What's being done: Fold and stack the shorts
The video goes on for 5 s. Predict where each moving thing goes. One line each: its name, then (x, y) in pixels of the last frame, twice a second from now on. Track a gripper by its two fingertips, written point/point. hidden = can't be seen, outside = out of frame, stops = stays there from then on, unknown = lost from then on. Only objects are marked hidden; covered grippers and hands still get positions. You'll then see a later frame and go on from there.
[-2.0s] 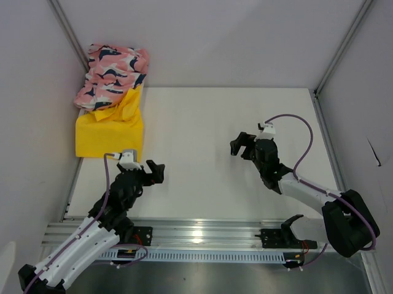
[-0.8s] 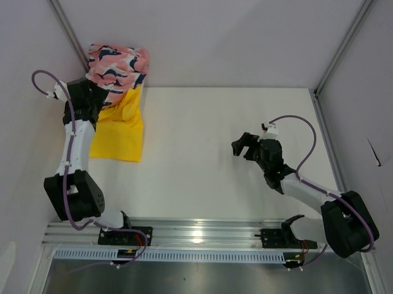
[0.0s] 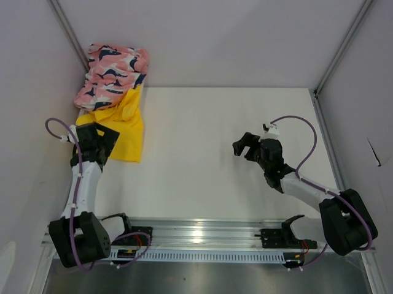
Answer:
yellow shorts: (112, 127) (112, 127) (112, 127) (113, 127) (116, 122) (120, 125) (125, 132) (127, 135) (127, 135) (126, 132) (123, 120)
pink patterned shorts: (112, 77) (112, 77) (112, 77) (112, 77) (112, 78) (110, 81) (110, 82) (110, 82) (110, 82) (110, 82) (110, 88)
white basket: (113, 87) (113, 87) (113, 87) (113, 87) (113, 89) (112, 96) stops
robot's left gripper: (107, 153)/(116, 134) (120, 167)/(130, 150) (126, 162)/(131, 152) (130, 153)/(130, 153) (107, 98)/(107, 98) outside (93, 69)/(96, 65) (132, 142)/(149, 130) (142, 164)/(161, 158) (152, 160)/(152, 160) (127, 97)/(127, 97)

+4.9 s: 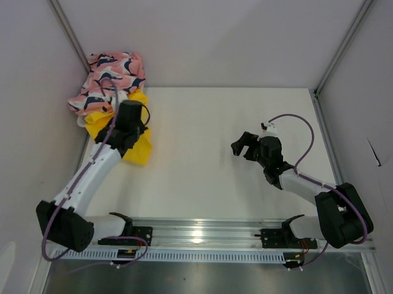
yellow shorts: (123, 126) (122, 107) (156, 155) (183, 189) (182, 183) (179, 183) (186, 176) (208, 155) (226, 137) stops
pink patterned shorts: (110, 82) (111, 102) (112, 103) stops
white basket: (112, 97) hidden hidden (117, 107) stops
robot's left gripper: (137, 125)/(137, 125) (87, 54)/(87, 54) (149, 87)/(149, 87) (186, 119)/(186, 119) (157, 122)/(171, 113) (144, 129)/(161, 118) (130, 154)/(150, 146) (122, 157)/(144, 152) (129, 159)/(150, 155) (152, 164)/(172, 162) (178, 169)/(198, 173)
robot's right gripper: (232, 144)/(249, 148) (232, 144)/(249, 148) (232, 144)/(248, 148) (232, 144)/(248, 147) (226, 145)/(240, 146) (202, 157)/(217, 153) (209, 185)/(212, 184) (235, 120)/(246, 121) (231, 155)/(251, 153) (254, 168)/(269, 176) (250, 171)/(257, 178)

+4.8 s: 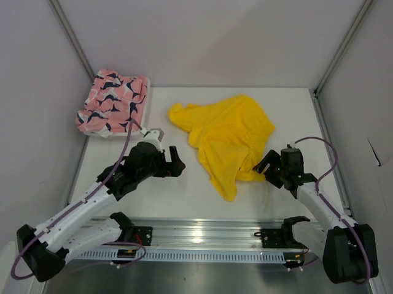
yellow shorts: (226, 137) (227, 136) (228, 135) (228, 134) (226, 135) (221, 138) (216, 141) (212, 144) (209, 147) stops
robot's left gripper: (164, 165)/(184, 166) (187, 170)/(207, 176) (212, 171)/(232, 180) (232, 177)/(252, 187) (223, 169)/(223, 169) (154, 140)/(154, 140) (143, 147)/(143, 147) (142, 149)/(142, 149) (143, 151)/(143, 151) stops
robot's right gripper: (254, 168)/(266, 178) (254, 168)/(254, 168) (262, 154)/(262, 154) (262, 156)/(262, 156) (262, 158)/(262, 158) (261, 161)/(261, 161) (251, 166)/(260, 172) (239, 173)/(247, 177) (232, 181)/(240, 184) (230, 182)/(237, 185) (222, 182)/(226, 184)

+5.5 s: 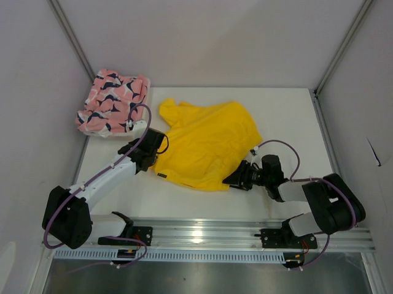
yellow shorts: (206, 145) (206, 143) (203, 143) (202, 143) (201, 142) (204, 140) (219, 137) stops
robot's left gripper: (143, 155)/(143, 155) (143, 154)/(143, 154) (144, 154)/(144, 154) (143, 156)/(143, 156) (143, 157)/(143, 157) (143, 156)/(143, 156) (153, 165)/(153, 165) (146, 172)/(165, 170) (153, 176)/(170, 173) (163, 187)/(178, 184) (167, 183)/(178, 181)
robot's right gripper: (223, 181)/(227, 183) (225, 177)/(230, 179) (218, 180)/(222, 182) (218, 179)/(222, 183) (213, 179)/(215, 183) (222, 169)/(222, 169) (264, 153)/(264, 153) (267, 156)/(267, 156) (269, 150)/(269, 150) stops

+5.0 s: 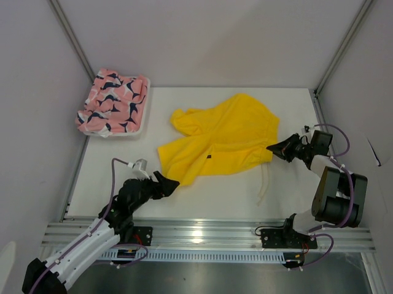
yellow shorts: (221, 140) (221, 139) (221, 138) (220, 138) (220, 138) (220, 137) (220, 137) (219, 139) (215, 137) (212, 130) (201, 152)
robot's left gripper: (166, 184)/(178, 182) (175, 177)/(184, 175) (176, 178)/(185, 177) (177, 189)/(187, 188) (176, 183)/(186, 182) (180, 188)/(190, 187) (184, 185)/(184, 185) (170, 160)/(170, 160) (143, 127)/(143, 127) (119, 106)/(119, 106) (113, 106)/(113, 106)
robot's right gripper: (268, 148)/(268, 148) (267, 147)/(267, 147) (266, 147)/(266, 147) (265, 148)/(265, 148) (264, 148)/(264, 148) (264, 148)/(264, 148) (264, 148)/(264, 148) (264, 150)/(264, 150) (284, 125)/(284, 125) (300, 95)/(300, 95) (293, 107)/(293, 107)

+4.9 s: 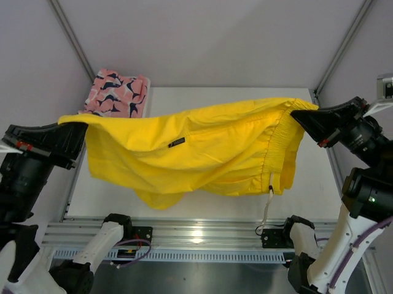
yellow shorts: (193, 149) (218, 159) (219, 151) (217, 155) (217, 156) (216, 156) (218, 156) (219, 156) (219, 156) stops
robot's left gripper: (91, 110)/(91, 110) (148, 122)/(148, 122) (150, 122)/(150, 122) (159, 141)/(159, 141) (162, 143)/(162, 143) (163, 140)/(163, 140) (159, 141)/(168, 136) (163, 141)/(168, 138) (164, 145)/(169, 142) (165, 147)/(165, 147) (165, 131)/(165, 131)
robot's right gripper: (295, 108)/(295, 108) (285, 120)/(285, 120) (284, 125)/(284, 125) (273, 143)/(273, 143) (266, 145)/(268, 149) (264, 146)/(265, 147) (267, 147)/(267, 147) (267, 145)/(267, 145) (267, 145)/(267, 145) (267, 145)/(267, 145) (268, 136)/(268, 136)

